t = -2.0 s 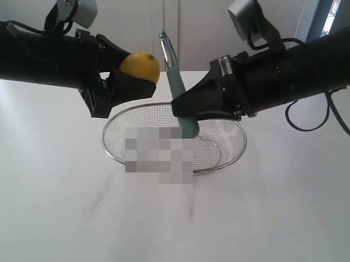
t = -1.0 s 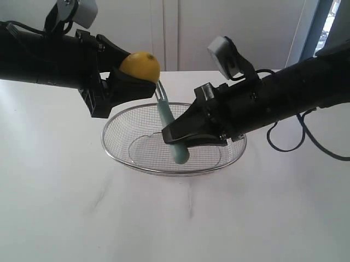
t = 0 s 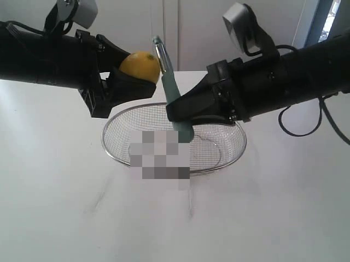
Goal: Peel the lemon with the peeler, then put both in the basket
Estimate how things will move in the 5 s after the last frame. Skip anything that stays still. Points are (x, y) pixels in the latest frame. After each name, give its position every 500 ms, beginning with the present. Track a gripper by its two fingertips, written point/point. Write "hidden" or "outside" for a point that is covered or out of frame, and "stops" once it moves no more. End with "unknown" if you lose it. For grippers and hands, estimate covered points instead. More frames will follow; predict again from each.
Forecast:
teal peeler: (172, 91) (174, 89) (176, 108) (169, 115) (166, 113) (167, 106) (171, 88) (180, 89) (175, 112) (168, 122) (166, 121)
robot's right gripper: (164, 115)/(173, 120) (167, 114)/(175, 118) (171, 128)/(180, 132) (161, 134)/(169, 139) (160, 131)/(168, 137) (161, 125)/(169, 131) (165, 110)/(173, 116) (175, 113)/(184, 118) (172, 132)/(181, 137) (160, 141)/(169, 146) (158, 139)/(168, 144)

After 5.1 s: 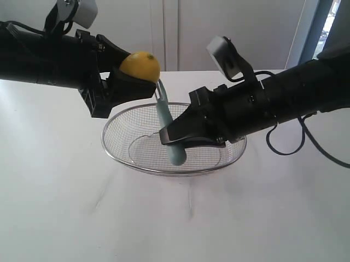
teal peeler: (166, 121) (174, 99) (186, 87) (199, 90) (213, 87) (222, 84) (220, 91) (200, 116) (188, 133) (188, 139) (182, 144)
robot's right gripper: (158, 139)/(168, 143) (164, 121)/(174, 126) (174, 110)/(184, 114) (191, 117)/(202, 118) (213, 106)/(224, 104) (232, 94)/(244, 91) (221, 110)/(232, 106) (203, 136)/(212, 130) (200, 152)/(207, 144) (195, 150)/(206, 140) (194, 146)/(207, 134)

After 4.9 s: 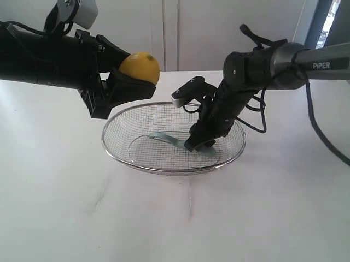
yellow lemon: (139, 69) (139, 69) (139, 69) (139, 69) (139, 69) (139, 69) (134, 72) (122, 80) (109, 88) (120, 108) (131, 120)
robot's left gripper: (141, 67)/(156, 91) (141, 67)/(156, 91) (141, 67)/(156, 91) (141, 68)/(155, 91) (141, 68)/(155, 91) (141, 68)/(155, 91) (141, 68)/(155, 91) (139, 69)/(154, 89) (99, 89)/(121, 105) (108, 108)/(130, 125) (124, 112)/(144, 129)
robot's right gripper: (194, 149)/(207, 137) (193, 127)/(208, 117) (203, 118)/(203, 118) (218, 118)/(218, 118) (259, 108)/(259, 108) (321, 112)/(321, 112) (346, 113)/(346, 113) (345, 112)/(345, 113) stops

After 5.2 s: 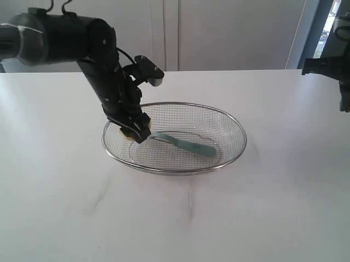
yellow lemon: (136, 127) (138, 131) (139, 134) (143, 136) (147, 139) stops
teal peeler: (182, 144) (182, 144) (182, 144) (185, 142) (188, 140) stops
robot's left gripper: (127, 122)/(145, 139) (132, 131)/(150, 147) (132, 130)/(151, 147) (131, 128)/(153, 147) (131, 128)/(153, 147) (125, 125)/(138, 136) (94, 126)/(96, 127) (54, 118)/(56, 118) (41, 115)/(44, 116) (12, 125)/(14, 126) outside

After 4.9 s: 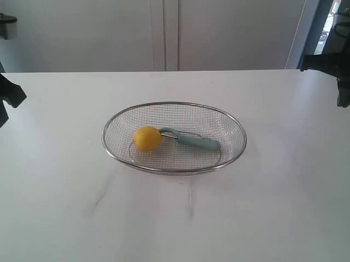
robot's left gripper: outside outside (1, 83)/(3, 84) (5, 82)/(8, 82) outside outside outside outside outside outside outside

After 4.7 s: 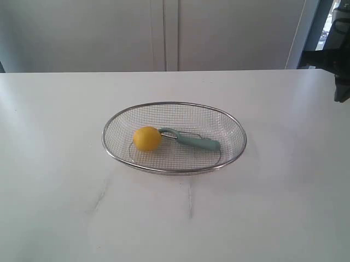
robot's right gripper: (339, 100)/(339, 100) (339, 100)/(339, 100) (339, 100)/(339, 100) (339, 100)/(339, 100) (339, 100)/(339, 100) (339, 100)/(339, 100) (341, 97)/(341, 97) outside outside outside outside

